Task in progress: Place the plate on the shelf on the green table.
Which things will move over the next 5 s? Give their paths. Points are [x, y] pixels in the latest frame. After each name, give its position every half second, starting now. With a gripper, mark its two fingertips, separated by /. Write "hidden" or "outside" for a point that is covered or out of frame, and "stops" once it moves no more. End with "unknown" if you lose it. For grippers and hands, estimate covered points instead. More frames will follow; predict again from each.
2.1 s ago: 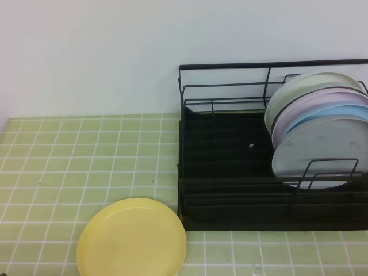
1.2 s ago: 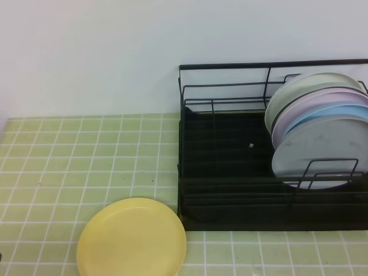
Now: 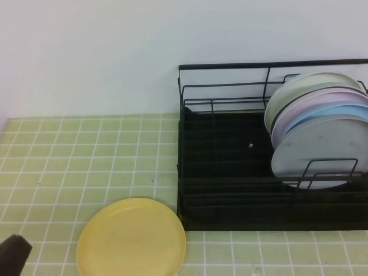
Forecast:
yellow plate: [132, 242] [132, 242] [132, 242] [132, 242] [132, 242] [129, 227] [126, 207] [134, 186] [173, 188] [201, 198] [213, 204]
left gripper: [21, 237]/[30, 247] [41, 233]/[45, 243] [68, 221]/[68, 236] [77, 208]/[79, 229] [89, 213]/[92, 236] [85, 199]/[88, 218] [76, 180]/[79, 193] [73, 162]/[74, 171] [103, 162]/[101, 169] [136, 170]/[133, 177] [159, 178]/[156, 185]
right gripper: outside outside outside outside outside outside outside outside [327, 161]/[322, 177] [315, 169]/[315, 180] [297, 182]/[304, 184]

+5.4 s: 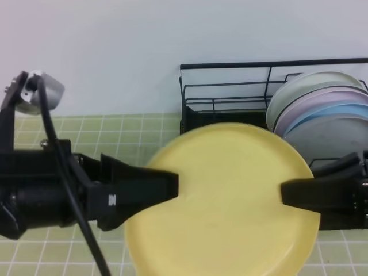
yellow plate: [222, 209] [304, 161] [348, 114] [348, 126] [339, 154] [338, 154] [333, 168] [331, 172] stops
left gripper: [177, 184]/[174, 191] [178, 209]/[160, 197] [166, 200]/[162, 203] [161, 201]/[158, 204] [159, 204]/[156, 207] [160, 210]/[158, 213] [160, 213]/[157, 216] [142, 211]/[139, 214] [119, 224]/[115, 225] [103, 253]/[98, 249] [91, 237]/[87, 234]
right gripper: [282, 193]/[294, 187] [346, 133]/[352, 126] outside outside outside outside outside outside outside outside outside

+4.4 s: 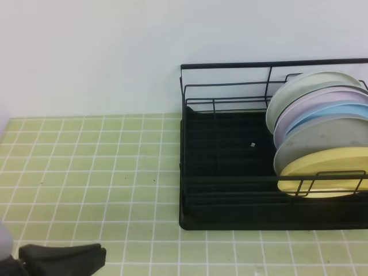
left gripper: [105, 256]/[101, 252] [93, 240]/[89, 237] [82, 225]/[78, 222] [26, 237]/[23, 233] outside outside outside outside outside outside outside

